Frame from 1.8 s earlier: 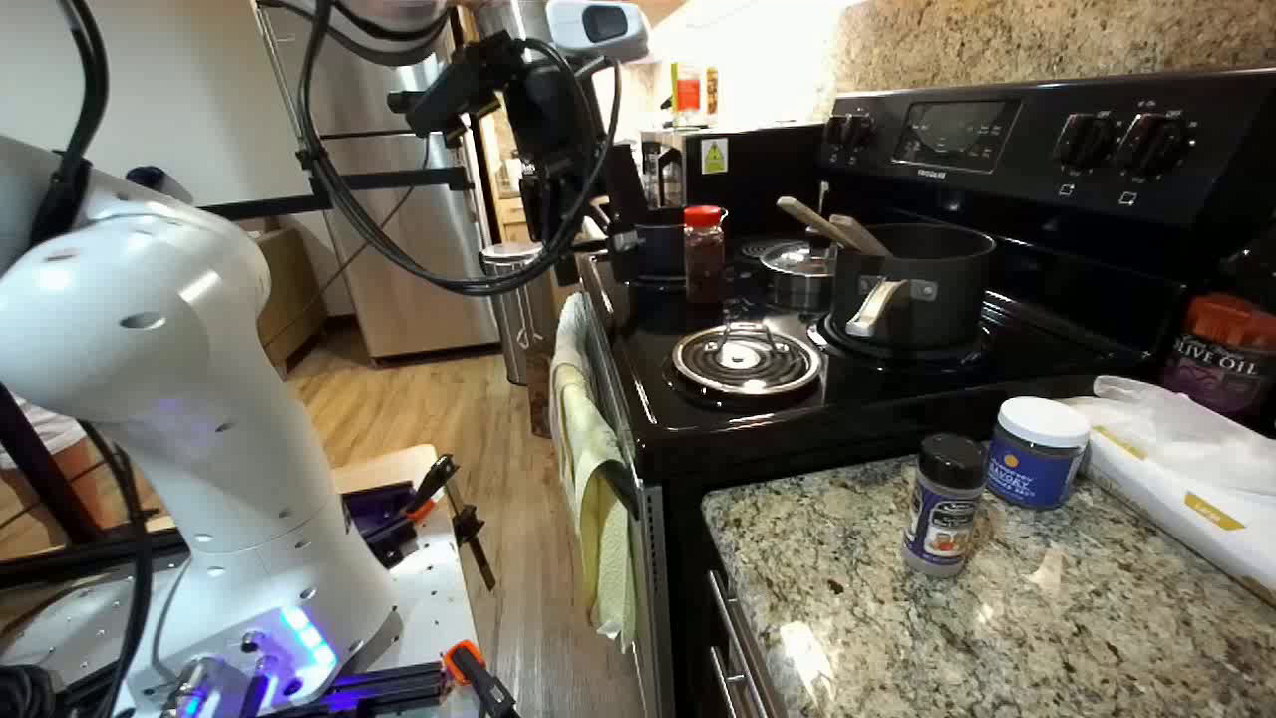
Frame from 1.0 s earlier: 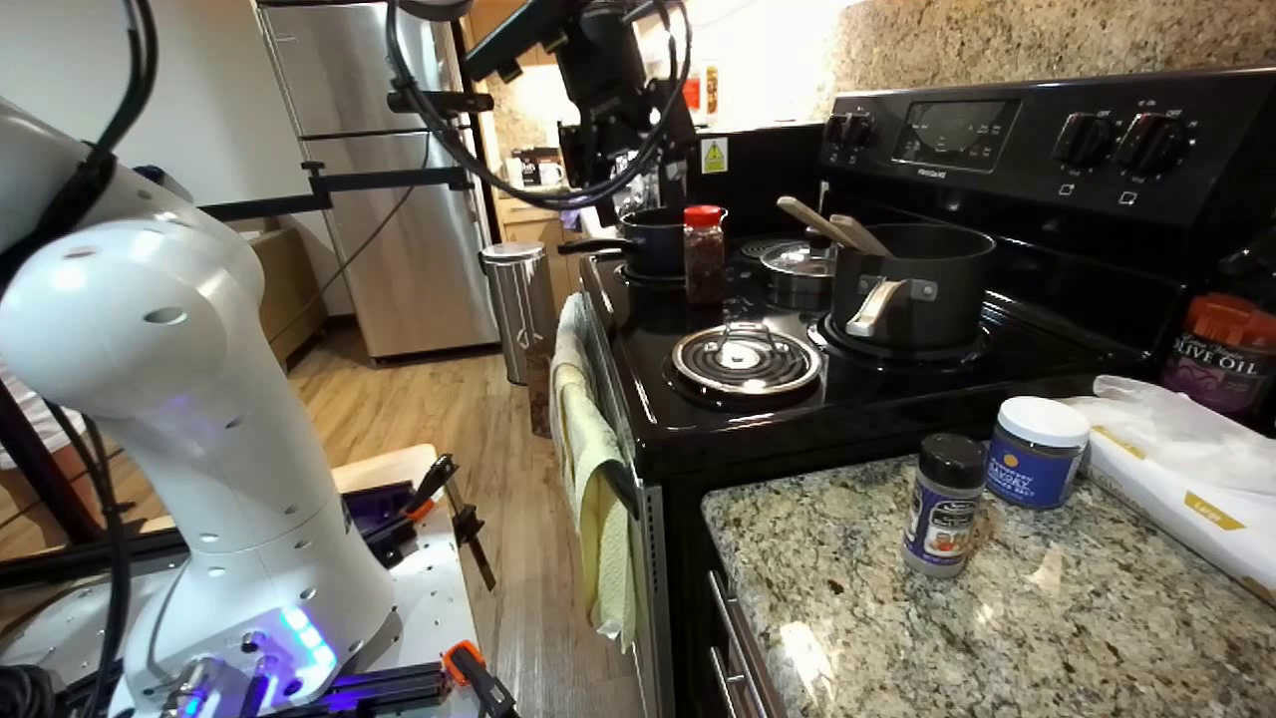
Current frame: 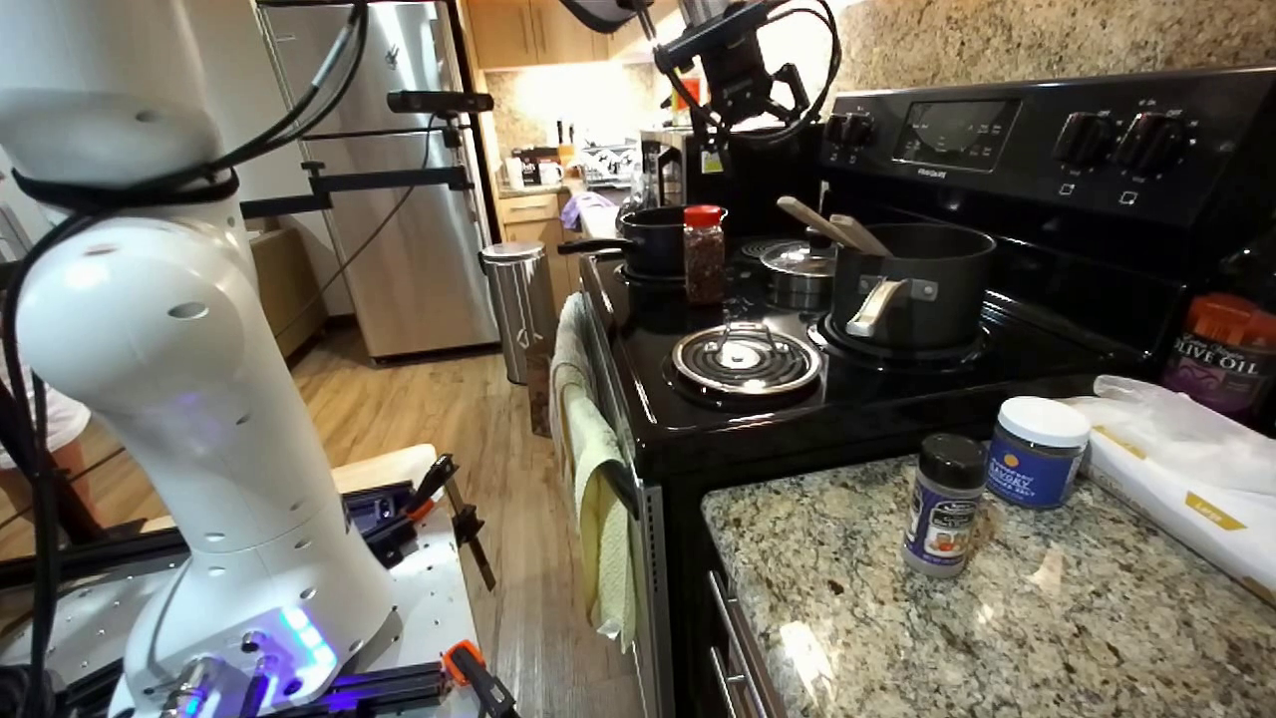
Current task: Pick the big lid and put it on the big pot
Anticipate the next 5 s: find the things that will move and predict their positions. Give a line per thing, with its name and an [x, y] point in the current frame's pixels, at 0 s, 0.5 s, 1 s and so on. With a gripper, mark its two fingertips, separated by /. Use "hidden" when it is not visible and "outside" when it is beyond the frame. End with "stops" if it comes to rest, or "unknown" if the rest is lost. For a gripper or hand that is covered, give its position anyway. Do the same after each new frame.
gripper: [793, 154]/[733, 176] [800, 154]/[742, 175] [812, 153]/[756, 173] [833, 171]/[779, 188] [837, 202]/[783, 213] [833, 224]/[782, 234] [833, 227]/[797, 234] [822, 228]/[811, 230] [824, 227]/[812, 229] [838, 227]/[801, 235] [854, 217]/[801, 229]

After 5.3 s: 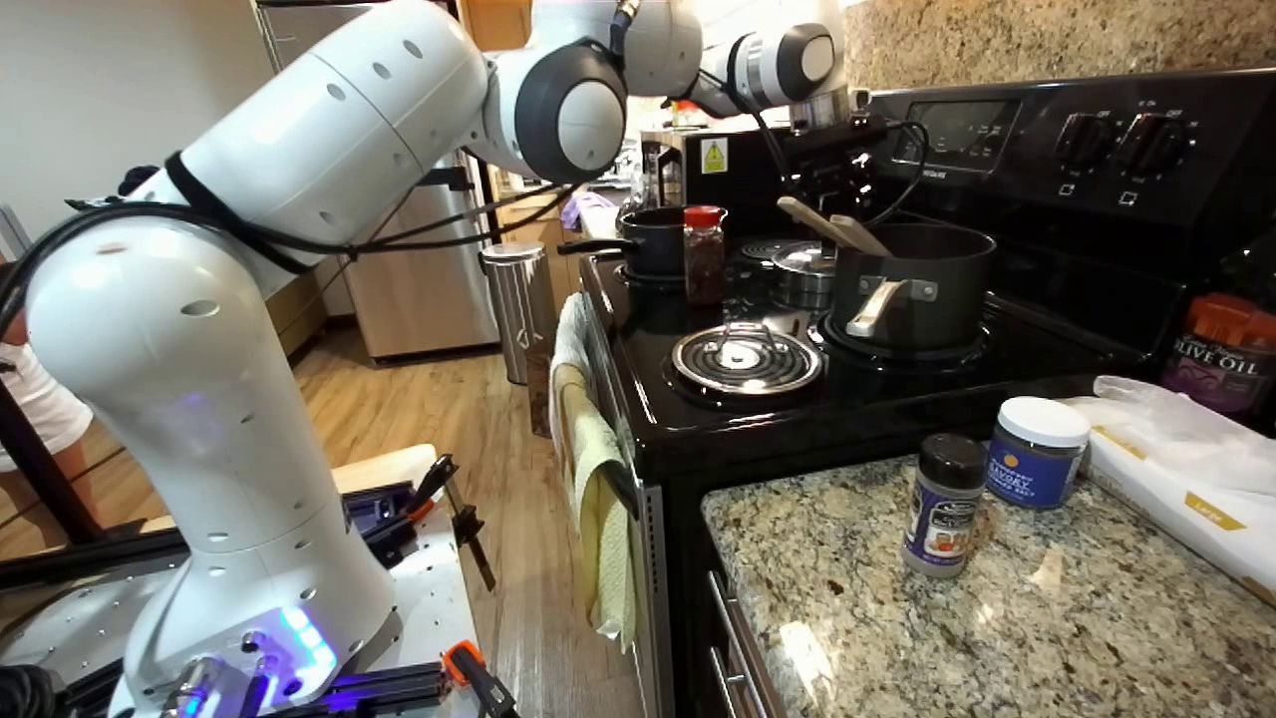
glass lid with metal rim: [821, 263] [821, 263] [820, 263] [819, 245] [818, 215] [817, 186] [816, 191] [808, 184] [750, 183] [695, 183] [690, 197]
gripper: [859, 222]/[807, 234] [859, 226]/[807, 239] [851, 225]/[809, 237] [846, 233]/[815, 241] [847, 203]/[816, 213] [835, 150]/[804, 162] [833, 160]/[802, 171] [827, 150]/[796, 162] [764, 155]/[738, 165] [706, 150]/[682, 161] [707, 165]/[683, 175]

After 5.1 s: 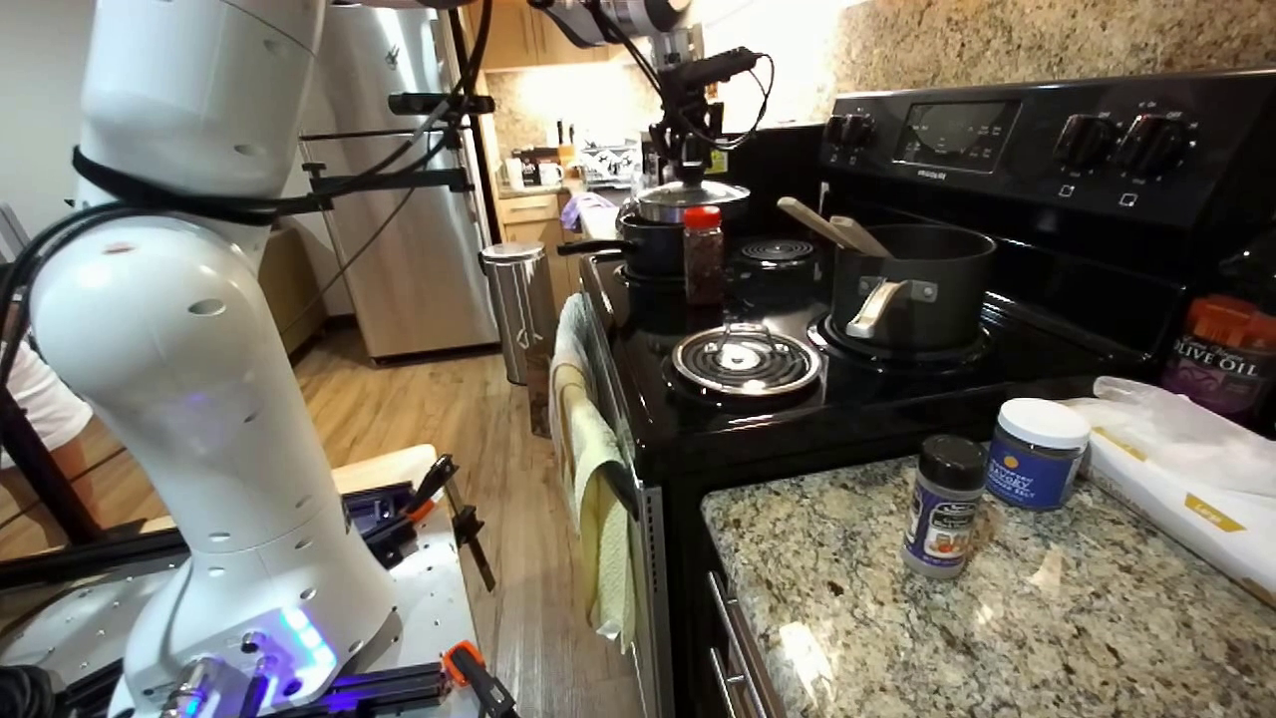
gripper: [706, 167]/[682, 177] [688, 172]/[665, 183] [682, 171]/[661, 182] [692, 172]/[672, 183] [694, 172]/[674, 183] [693, 172]/[673, 183] [693, 172]/[672, 183] [692, 172]/[671, 183] [692, 172]/[671, 183] [691, 173]/[670, 183] [686, 187]/[664, 197]

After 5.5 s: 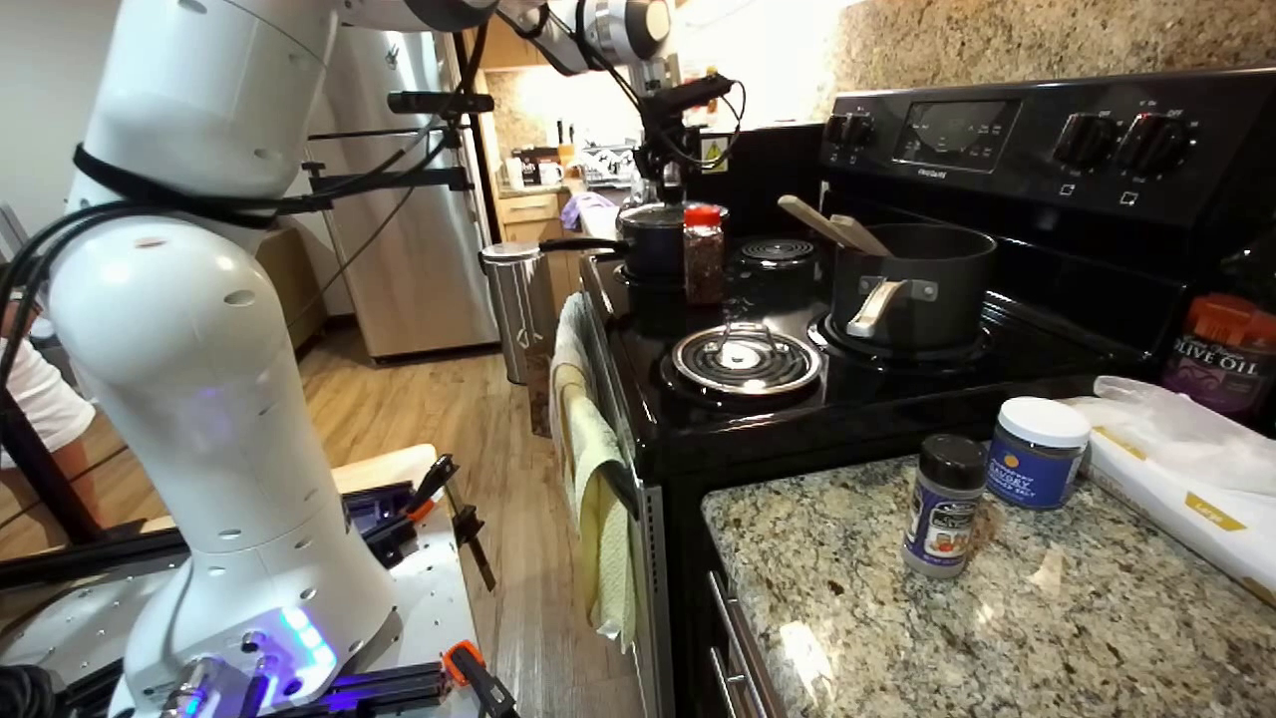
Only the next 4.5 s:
gripper: [685, 188]/[664, 198] [684, 180]/[650, 196] [677, 146]/[640, 163] [701, 100]/[657, 122] [729, 104]/[672, 129] [709, 114]/[648, 140] [704, 114]/[646, 139] [682, 105]/[636, 130] [686, 127]/[643, 144] [681, 156]/[643, 159]

